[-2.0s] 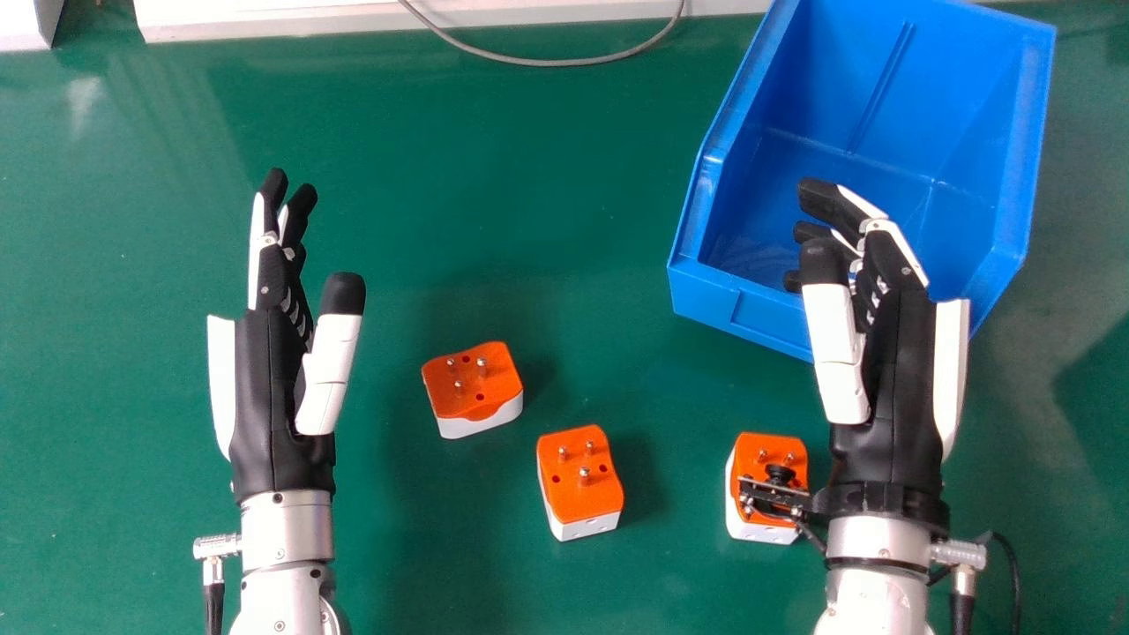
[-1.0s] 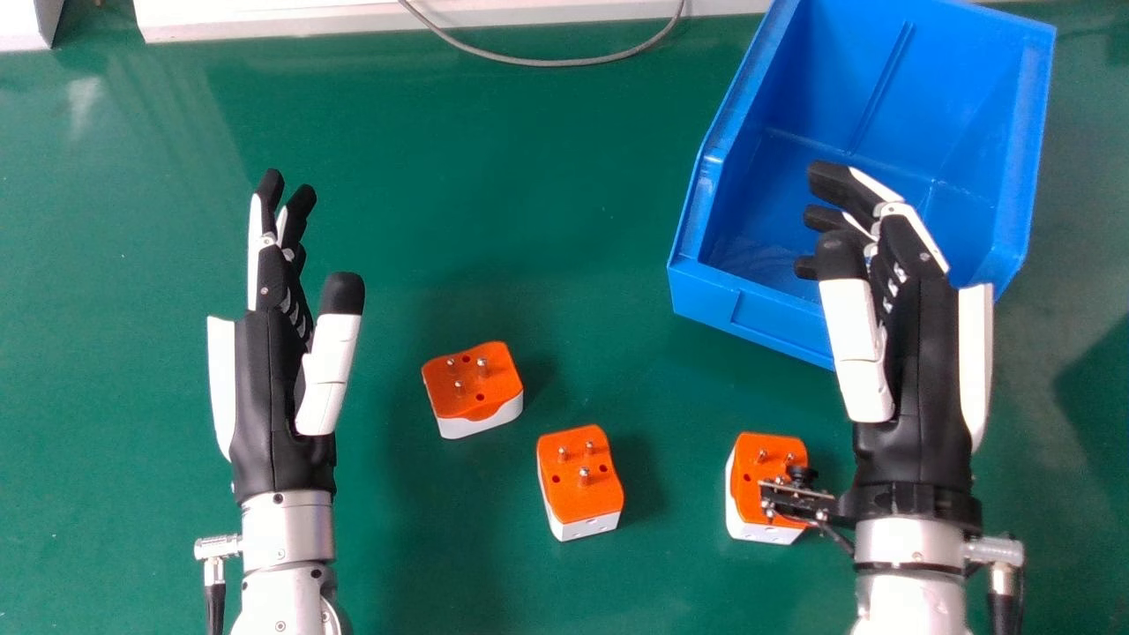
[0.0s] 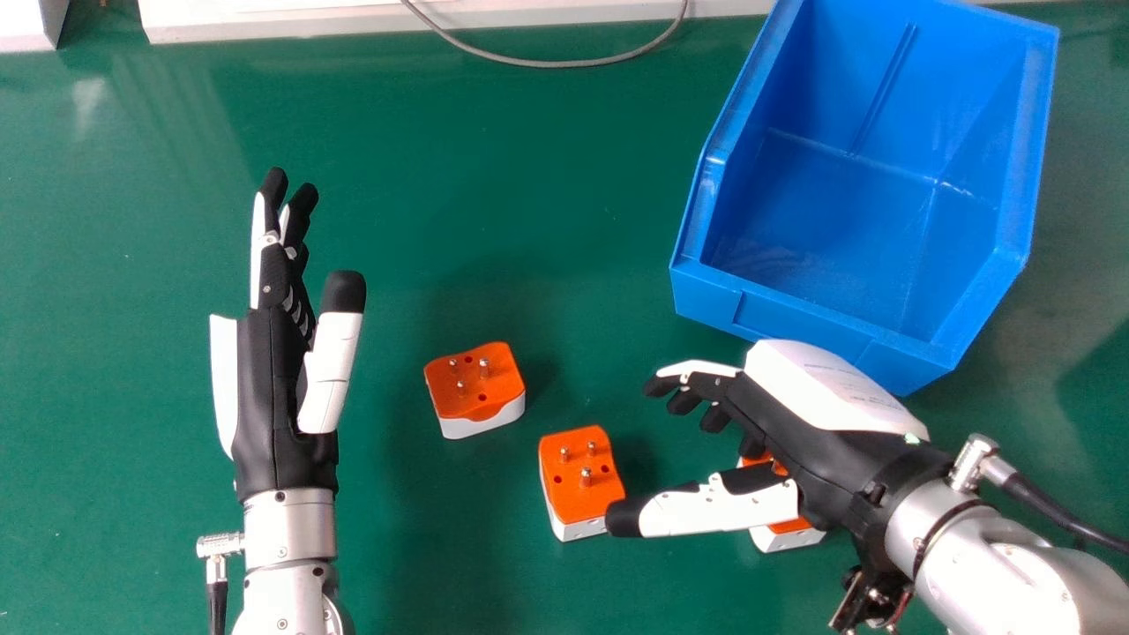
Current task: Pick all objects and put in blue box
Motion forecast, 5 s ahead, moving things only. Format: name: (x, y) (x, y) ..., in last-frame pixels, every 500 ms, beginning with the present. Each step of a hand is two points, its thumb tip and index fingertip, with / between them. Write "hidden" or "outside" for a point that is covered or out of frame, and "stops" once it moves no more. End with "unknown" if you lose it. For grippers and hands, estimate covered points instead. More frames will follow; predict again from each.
orange and white plug adapter: (781, 496) (758, 504) (734, 513) (725, 517) (725, 517) (725, 517) (723, 522) (714, 547) (717, 573) (719, 583) (720, 586)
right robot hand: (612, 519)/(647, 388) (609, 527)/(625, 364) (606, 536)/(602, 340) (614, 540)/(602, 328) (648, 576)/(662, 381) (668, 606)/(693, 391) (674, 618)/(689, 408) (686, 619)/(676, 438) (685, 601)/(682, 476) (683, 570)/(684, 470) (701, 564)/(700, 458)

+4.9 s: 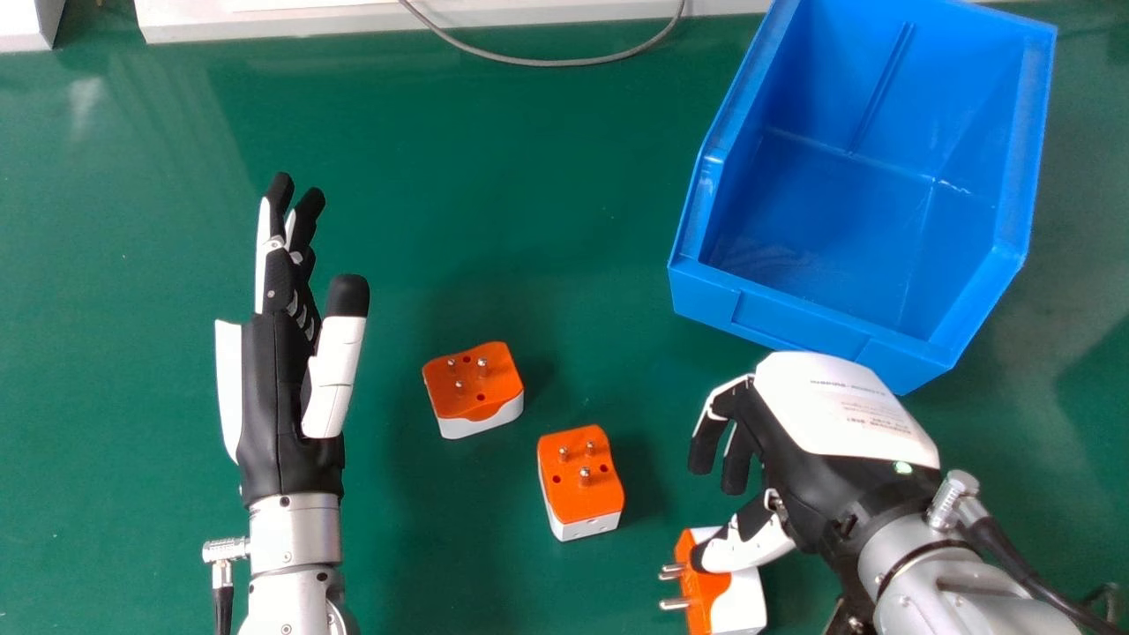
orange and white plug adapter: (720, 586) (720, 586) (720, 586) (720, 586) (720, 586) (720, 571) (713, 525) (700, 462) (730, 361) (825, 240) (888, 111)
right robot hand: (699, 557)/(699, 466) (716, 604)/(706, 409) (720, 633)/(711, 383) (721, 633)/(686, 442) (720, 633)/(674, 468) (712, 633)/(680, 479) (693, 602)/(686, 459) (667, 540)/(682, 398) (678, 430)/(717, 293) (756, 303)/(825, 165) (814, 178)/(892, 30)

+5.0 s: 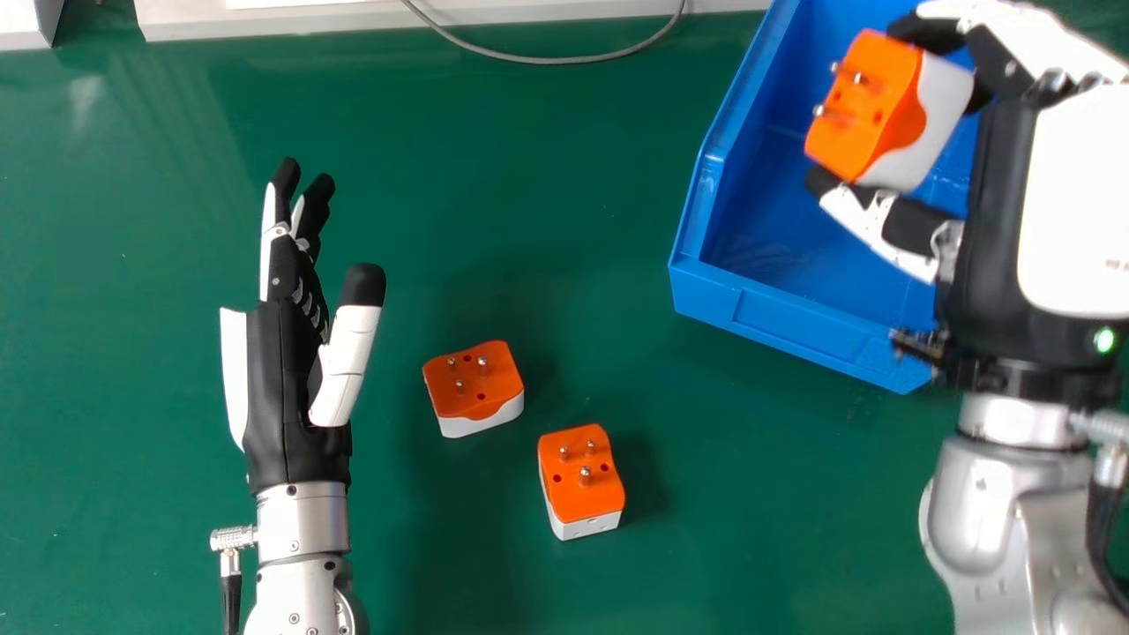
orange and white plug adapter: (889, 113) (874, 81) (860, 128) (887, 178) (896, 211) (898, 241) stops
left robot hand: (367, 270)/(289, 166) (370, 267)/(297, 161) (373, 266)/(301, 161) (378, 265)/(306, 161) (379, 264)/(306, 160) (379, 263)/(305, 159) (384, 269)/(310, 164) stops
right robot hand: (813, 180)/(893, 32) (822, 152)/(876, 10) (825, 194)/(856, 70) (858, 237)/(879, 119) (832, 238)/(903, 76) (790, 229)/(925, 13) (651, 370)/(759, 116) (526, 523)/(587, 252) (555, 574)/(583, 346) (562, 584)/(579, 367) (562, 585)/(576, 370)

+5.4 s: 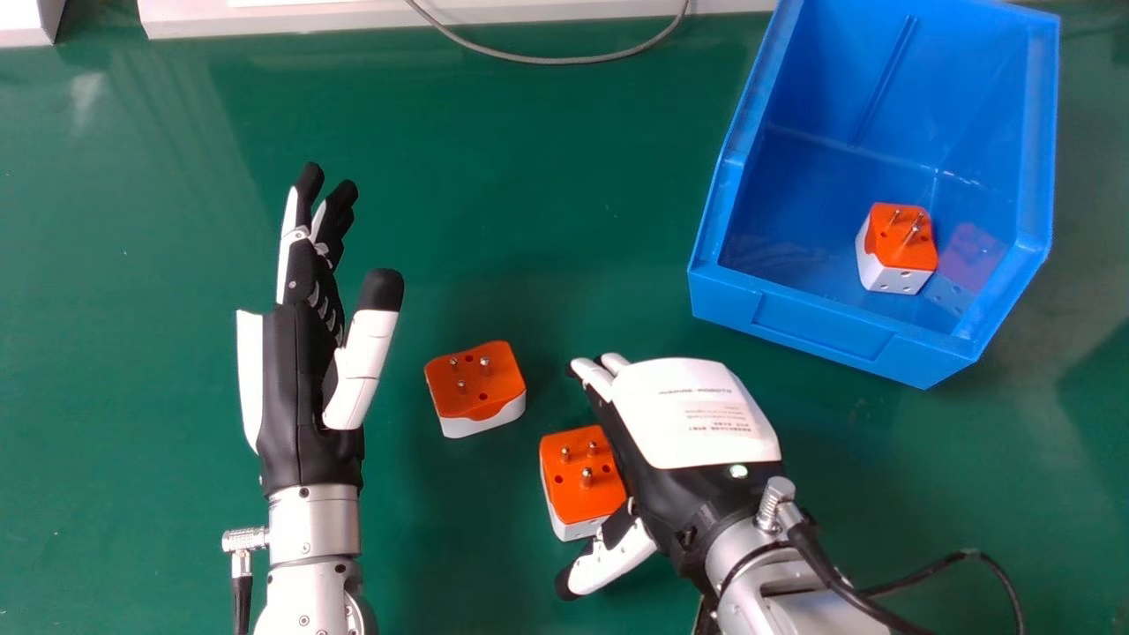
orange and white plug adapter: (580, 482) (580, 482) (577, 481) (572, 473) (570, 476) (567, 482) (563, 485) (570, 407) (580, 351) (652, 301) (737, 259)
right robot hand: (563, 586)/(573, 372) (563, 581)/(568, 375) (570, 564)/(564, 375) (576, 538)/(560, 377) (567, 540)/(554, 410) (559, 547)/(551, 422) (550, 549)/(549, 423) (546, 474)/(561, 349) (543, 416)/(580, 291) (604, 356)/(662, 238) (678, 307)/(755, 196)

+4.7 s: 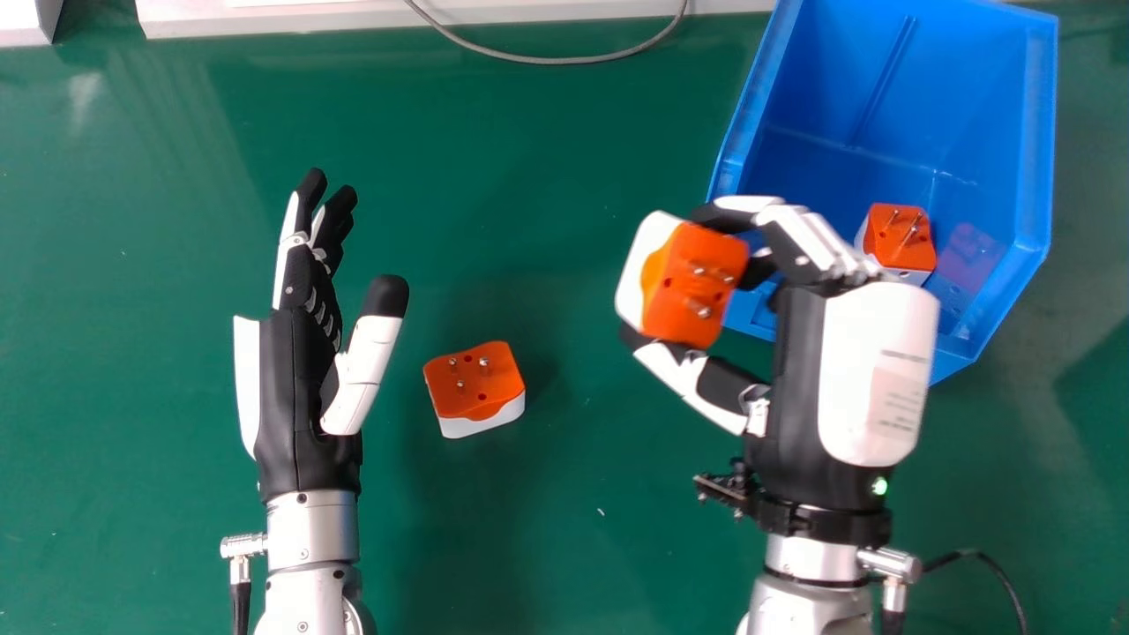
orange and white plug adapter: (681, 280) (774, 245) (884, 173) (864, 138) (854, 79) (884, 102) (843, 187) (845, 190) (859, 220) (805, 233) (806, 237)
left robot hand: (392, 282)/(317, 175) (395, 282)/(319, 175) (397, 275)/(323, 166) (402, 270)/(326, 161) (397, 270)/(323, 161) (397, 266)/(325, 159) (399, 265)/(325, 157) (399, 265)/(325, 159) (399, 265)/(326, 159) (401, 261)/(328, 155) (403, 261)/(334, 154)
right robot hand: (628, 332)/(695, 217) (711, 291)/(796, 182) (817, 220)/(910, 109) (808, 194)/(877, 71) (808, 145)/(861, 12) (849, 164)/(893, 41) (824, 245)/(838, 132) (829, 252)/(838, 136) (845, 277)/(859, 164) (796, 268)/(870, 50) (753, 248)/(882, 8)

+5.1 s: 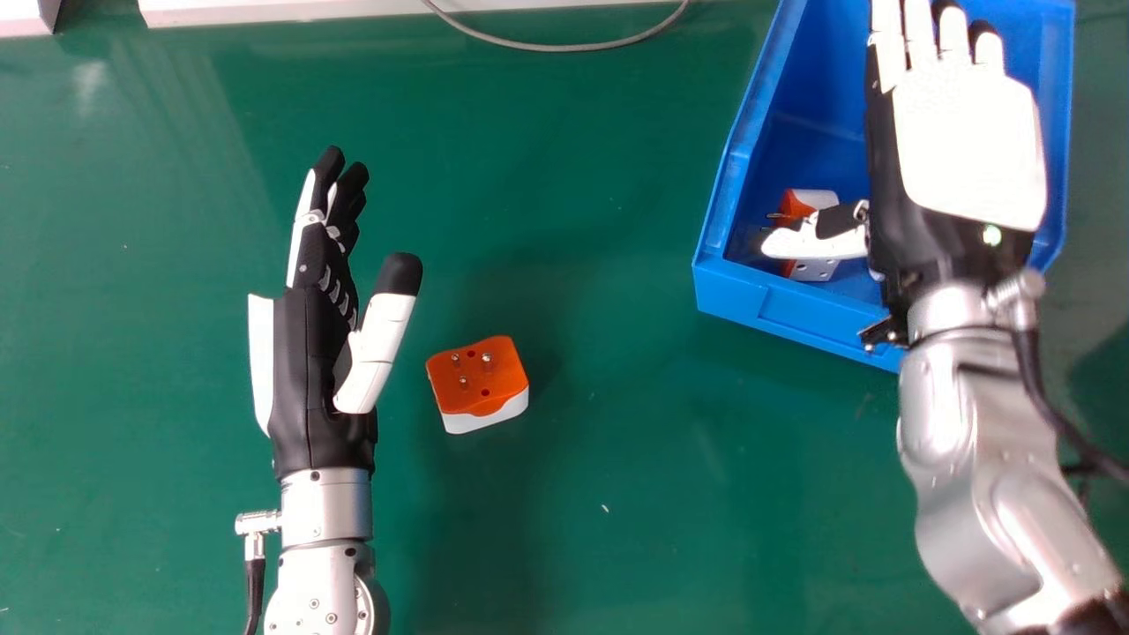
left robot hand: (404, 261)/(335, 153) (400, 267)/(330, 159) (397, 273)/(325, 165) (394, 277)/(321, 168) (392, 279)/(320, 170) (395, 282)/(325, 171) (393, 279)/(325, 169) (393, 277)/(325, 166) (391, 272)/(323, 160) stops
right robot hand: (744, 243)/(884, 0) (656, 255)/(857, 9) (567, 267)/(829, 18) (505, 352)/(701, 100) (478, 473)/(538, 218) (515, 543)/(510, 286) (531, 494)/(464, 258) (524, 485)/(422, 293) (520, 473)/(421, 304) (515, 460)/(420, 316) (519, 443)/(448, 332)

